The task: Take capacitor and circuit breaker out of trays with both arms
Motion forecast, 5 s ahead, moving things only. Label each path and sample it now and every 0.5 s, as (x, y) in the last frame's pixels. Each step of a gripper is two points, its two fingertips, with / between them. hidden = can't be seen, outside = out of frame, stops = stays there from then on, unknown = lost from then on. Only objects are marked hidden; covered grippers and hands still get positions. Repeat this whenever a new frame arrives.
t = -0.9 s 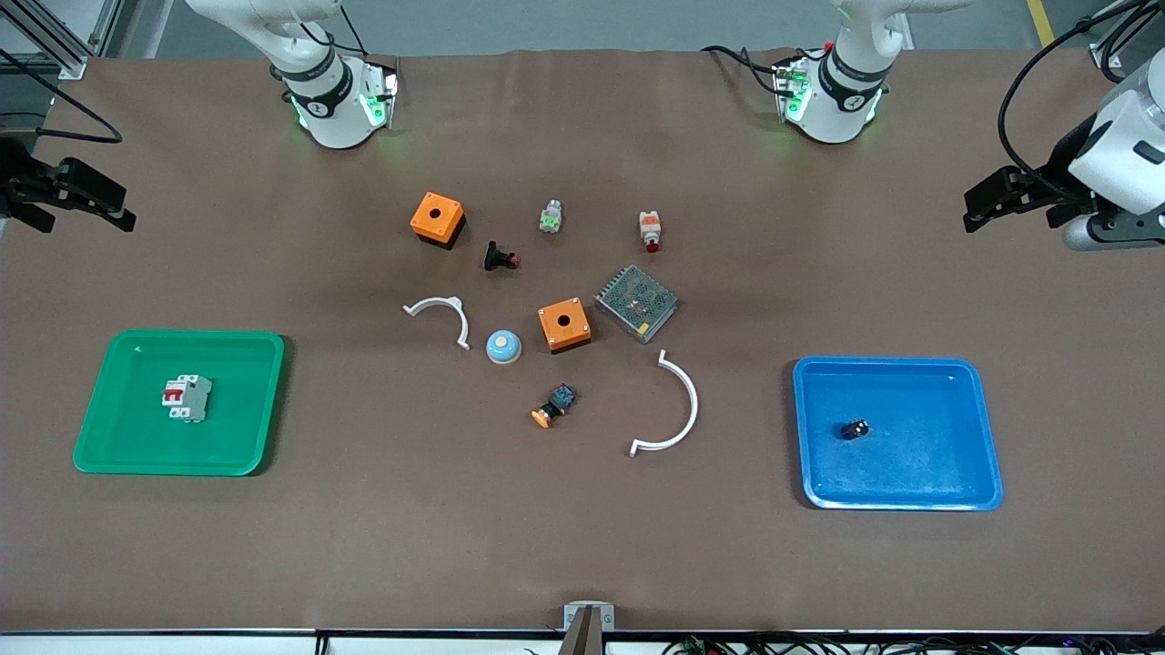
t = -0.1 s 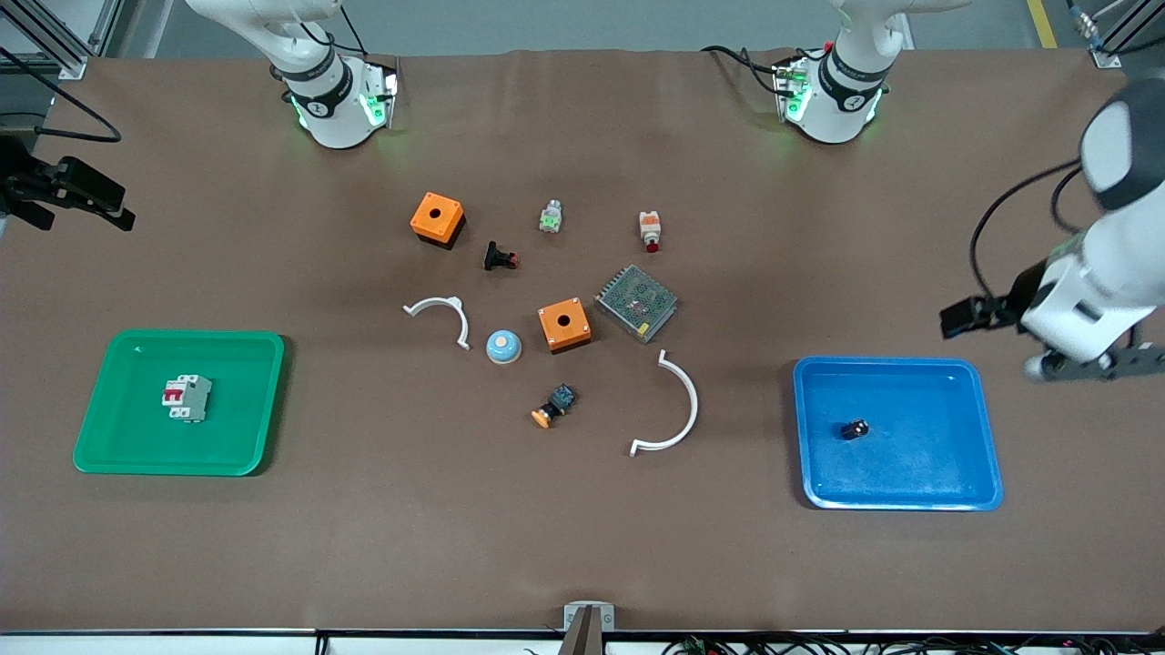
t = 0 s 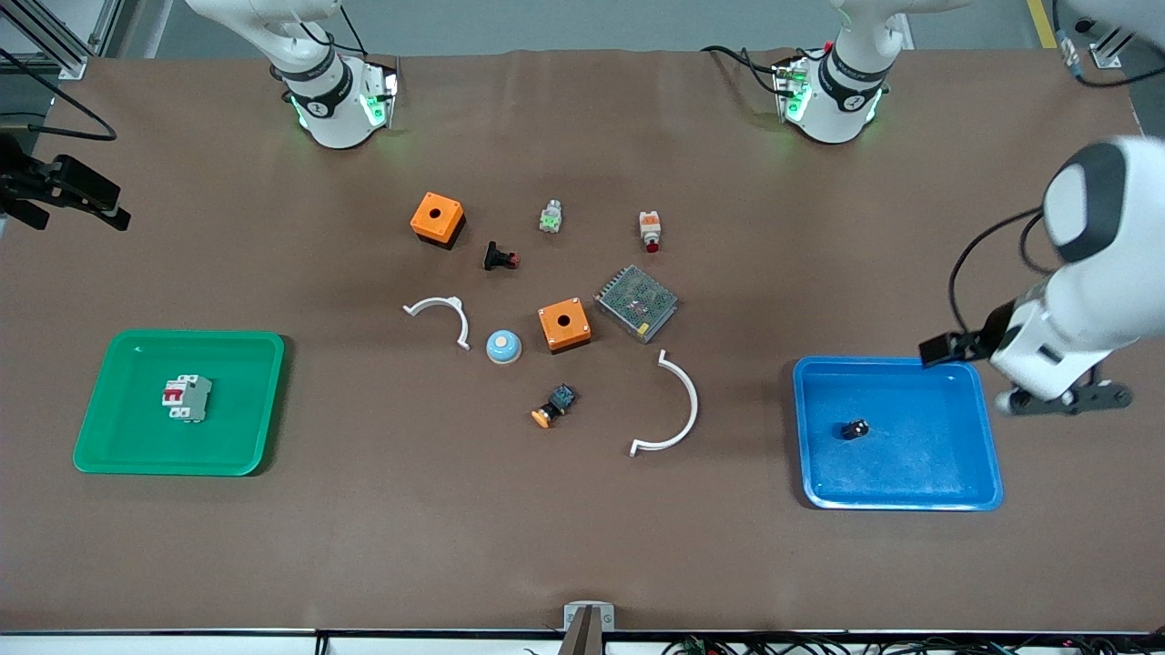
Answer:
white and red circuit breaker: (186, 397) (186, 397) (186, 397) (186, 397) (186, 397) (186, 397) (182, 397) (192, 399) (283, 397) (363, 397) (373, 398)
small black capacitor: (854, 429) (854, 429) (854, 429) (854, 429) (854, 429) (848, 428) (814, 418) (732, 391) hidden hidden hidden
robot's left gripper: (923, 365)/(987, 359) (859, 424)/(911, 415) (841, 433)/(881, 426) (838, 432)/(873, 426) (836, 430)/(865, 425) (842, 430)/(859, 427) (809, 423)/(828, 420) (714, 393)/(732, 390) (637, 367)/(655, 363) (607, 347)/(624, 343) (602, 352)/(621, 348)
robot's right gripper: (49, 223)/(124, 224) (66, 286)/(133, 290) (70, 353)/(128, 356) (115, 378)/(166, 379) (140, 390)/(188, 391) (160, 394)/(203, 395) (178, 397)/(198, 397) (165, 396)/(187, 395) (293, 394)/(315, 397) (357, 392)/(378, 394) (377, 399)/(397, 401)

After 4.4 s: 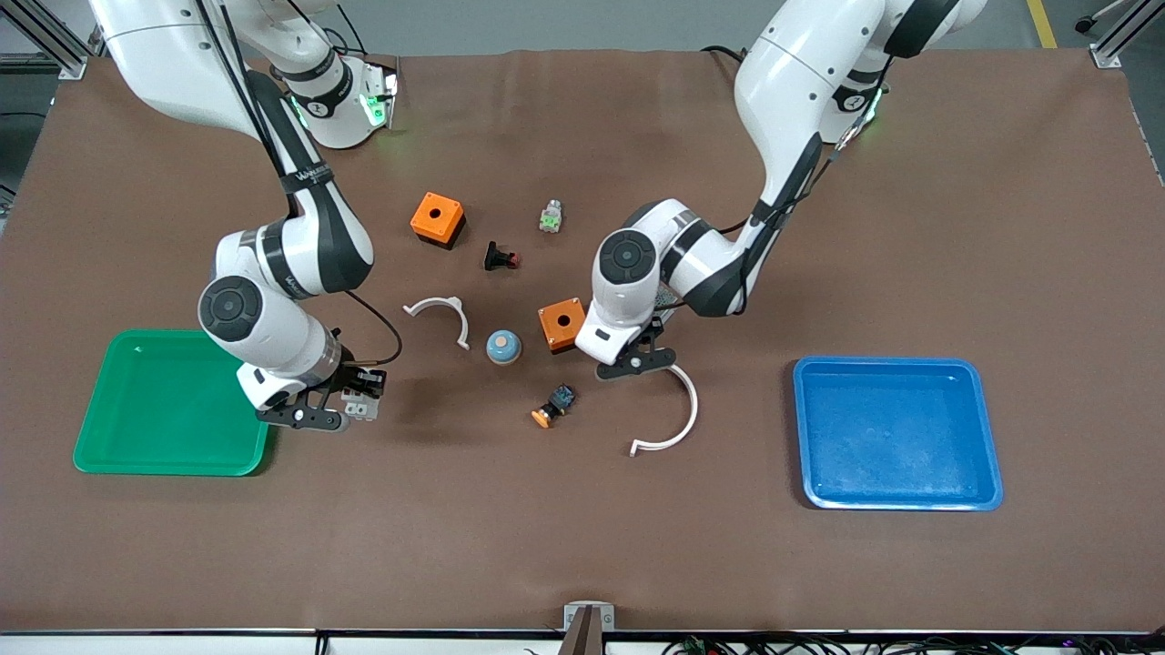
white and red circuit breaker: (360, 397) (370, 398) (380, 399) stops
robot's left gripper: (610, 351)/(627, 347) (605, 349)/(622, 345) (600, 360)/(623, 355) (620, 382)/(671, 373) (810, 382)/(877, 376) (975, 316)/(1056, 313) (998, 254)/(1081, 249) (1008, 219)/(1091, 215) (971, 215)/(1048, 209) stops
robot's right gripper: (355, 390)/(375, 393) (374, 399)/(394, 401) (380, 398)/(399, 400) (359, 397)/(401, 401) (272, 401)/(326, 404) (143, 358)/(203, 361) (109, 327)/(175, 329) (98, 318)/(166, 320) (88, 278)/(158, 278) (55, 237)/(127, 240) (60, 234)/(132, 236)

